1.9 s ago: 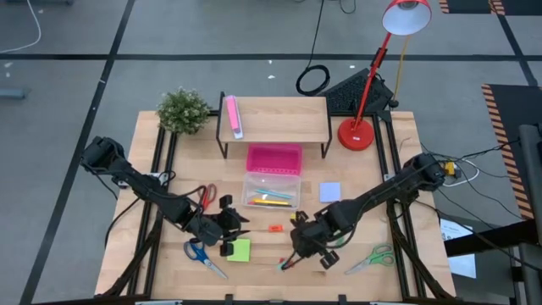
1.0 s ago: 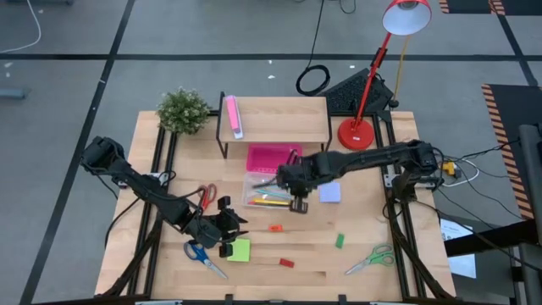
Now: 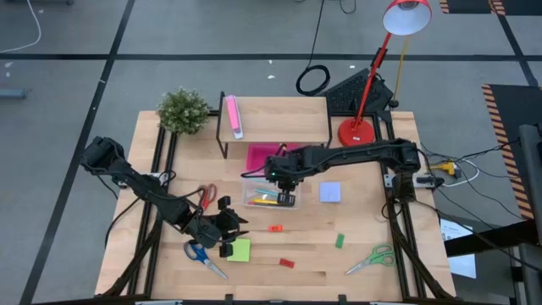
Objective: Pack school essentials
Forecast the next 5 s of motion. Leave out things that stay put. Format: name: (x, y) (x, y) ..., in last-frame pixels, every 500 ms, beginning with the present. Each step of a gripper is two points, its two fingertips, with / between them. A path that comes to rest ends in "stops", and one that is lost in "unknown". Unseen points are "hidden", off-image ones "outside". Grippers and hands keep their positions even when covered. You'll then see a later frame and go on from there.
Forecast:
teal pen: (266, 181) (266, 188) (265, 194) stops
robot's left gripper: (248, 223)/(249, 232) (247, 225)/(248, 234) (247, 227)/(247, 236) (247, 227)/(248, 236) (245, 227)/(246, 236) (234, 233)/(235, 242) (211, 211)/(216, 217) (221, 219)/(224, 228) (222, 214)/(227, 225) (213, 214)/(218, 223) (216, 214)/(222, 224)
robot's right gripper: (282, 185)/(282, 184) (280, 190)/(280, 190) (283, 196)/(283, 195) (279, 198)/(280, 193) (286, 210)/(287, 202) (300, 227)/(300, 219) (306, 226)/(306, 218) (307, 218)/(308, 210) (312, 214)/(312, 206) stops

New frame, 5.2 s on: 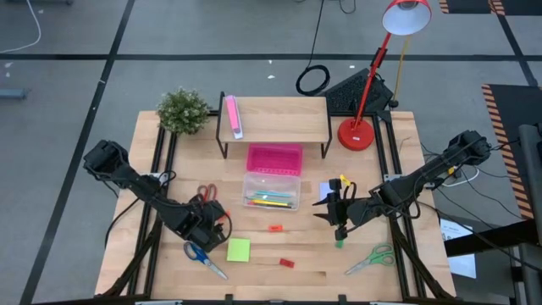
orange pencil sharpener: (223, 216) (223, 216) (223, 216) (223, 215) (223, 215) (230, 210) (243, 195) (253, 185) (255, 187) stops
robot's left gripper: (217, 212)/(223, 224) (218, 208)/(224, 221) (220, 211)/(223, 218) (221, 213)/(223, 217) (223, 214)/(224, 218) (228, 210)/(229, 214) (246, 193)/(247, 198) (255, 181)/(255, 185) (256, 187)/(256, 192) stops

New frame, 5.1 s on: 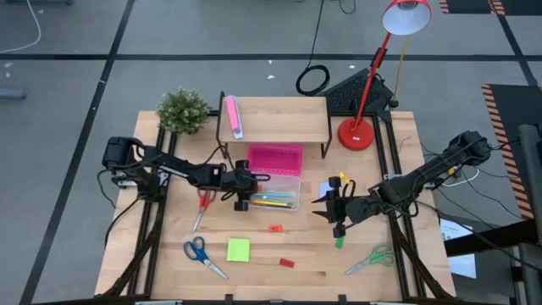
green pencil sharpener: (340, 241) (340, 241) (340, 241) (340, 241) hidden hidden hidden hidden (285, 189) stops
robot's right gripper: (313, 211)/(312, 203) (318, 217)/(317, 209) (343, 241)/(339, 234) (344, 245)/(337, 235) (343, 243)/(338, 238) (341, 243)/(338, 239) (310, 235)/(309, 230) (282, 195)/(283, 191) (286, 191)/(287, 187) (288, 190)/(289, 186) (286, 189)/(288, 181)

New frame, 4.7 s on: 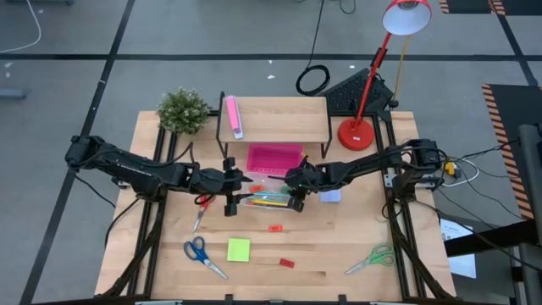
orange pencil sharpener: (275, 228) (275, 228) (275, 228) (275, 228) (275, 228) (275, 228) (277, 224) (278, 197) (276, 190) (273, 189) (270, 188)
robot's left gripper: (253, 182)/(254, 194) (254, 188)/(255, 201) (264, 211)/(265, 224) (274, 223)/(274, 236) (273, 222)/(274, 234) (274, 226)/(274, 231) (276, 222)/(276, 228) (275, 193)/(275, 199) (270, 186)/(270, 192) stops
robot's right gripper: (288, 191)/(290, 186) (287, 188)/(289, 180) (306, 188)/(307, 179) (309, 193)/(310, 183) stops

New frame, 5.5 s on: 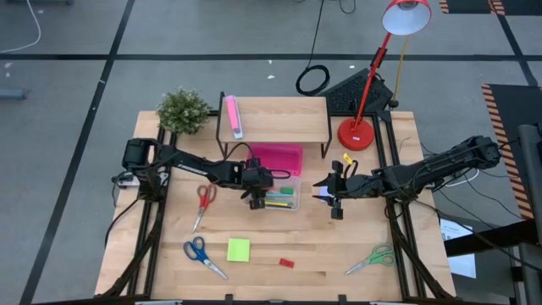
red pencil sharpener: (286, 263) (286, 263) (286, 263) (286, 263) (286, 263) (287, 261) (287, 250) (289, 200) hidden hidden hidden
robot's left gripper: (267, 180)/(267, 190) (273, 199)/(272, 211) (279, 233)/(277, 250) (286, 253)/(283, 269) (285, 254)/(284, 268) (285, 257)/(285, 264) (287, 246)/(286, 252) (288, 193)/(288, 199) (284, 183)/(284, 188) (278, 182)/(278, 186) (276, 177)/(278, 188)
robot's right gripper: (313, 195)/(313, 186) (312, 195)/(313, 186) (312, 201)/(312, 192) (314, 211)/(315, 202) stops

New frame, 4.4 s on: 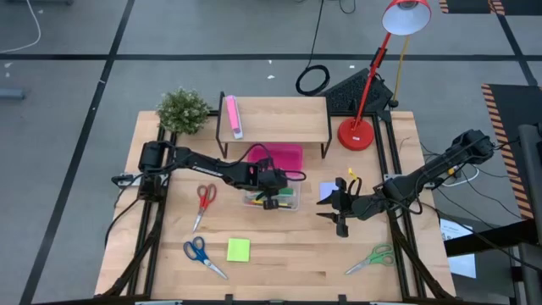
green-handled scissors: (373, 259) (373, 259) (373, 259) (373, 259) (373, 259) (373, 259) (372, 258) (371, 256) (369, 255) (359, 254) (346, 248)
robot's left gripper: (278, 182)/(279, 186) (276, 177)/(278, 187) (279, 181)/(280, 191) (265, 213)/(266, 222) (257, 226)/(258, 235) (259, 226)/(259, 236) (259, 227)/(259, 236) (259, 227)/(259, 236) (256, 226)/(257, 235) (249, 222)/(250, 231) (239, 214)/(240, 223)
robot's right gripper: (317, 214)/(317, 204) (317, 214)/(317, 204) (317, 214)/(317, 204) (326, 227)/(326, 218) (365, 248)/(365, 239) (388, 262)/(387, 253) (387, 260)/(385, 251) (388, 258)/(385, 249) (384, 255)/(383, 250) (378, 260)/(377, 255) (359, 254)/(359, 250)

